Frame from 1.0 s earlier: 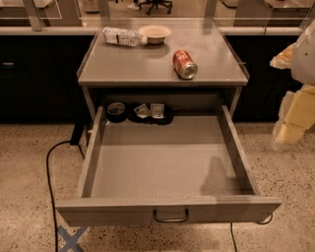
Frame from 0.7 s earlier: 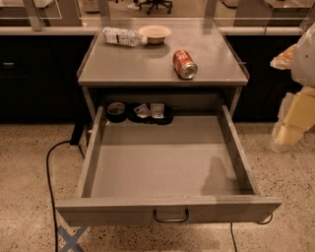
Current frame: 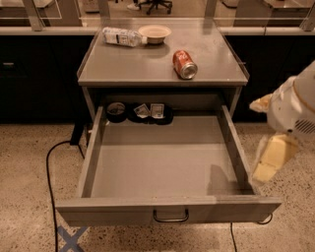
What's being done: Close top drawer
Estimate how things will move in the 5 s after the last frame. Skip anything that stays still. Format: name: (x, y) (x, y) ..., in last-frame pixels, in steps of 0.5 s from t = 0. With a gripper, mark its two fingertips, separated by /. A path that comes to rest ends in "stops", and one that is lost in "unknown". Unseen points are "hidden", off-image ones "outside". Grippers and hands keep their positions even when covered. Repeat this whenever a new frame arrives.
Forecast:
grey drawer with metal handle: (166, 160) (166, 160) (166, 160) (166, 160) (166, 160) (166, 160) (166, 160) (166, 158) (165, 151) (165, 145) (165, 141)
robot gripper with yellow fingers: (250, 106)/(256, 183) (237, 137)/(244, 211) (232, 150)/(240, 224) (225, 164)/(238, 237) (209, 189)/(229, 250) (194, 208)/(219, 250) (197, 211)/(218, 250) (197, 213)/(213, 250) (190, 207)/(202, 250) (184, 199)/(194, 250) (179, 191)/(188, 243)

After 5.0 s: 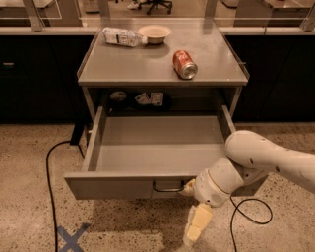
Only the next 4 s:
grey drawer with metal handle: (165, 141) (164, 128) (164, 128) (163, 121) (163, 112) (163, 111) (162, 109) (162, 103) (162, 98)
robot gripper with yellow fingers: (179, 191)/(188, 243) (181, 170)/(186, 223) (182, 166)/(186, 218) (183, 154)/(185, 200) (188, 138)/(188, 183) (188, 136)/(187, 180) (187, 132)/(186, 171) (189, 123)/(185, 158) (190, 114)/(184, 149)

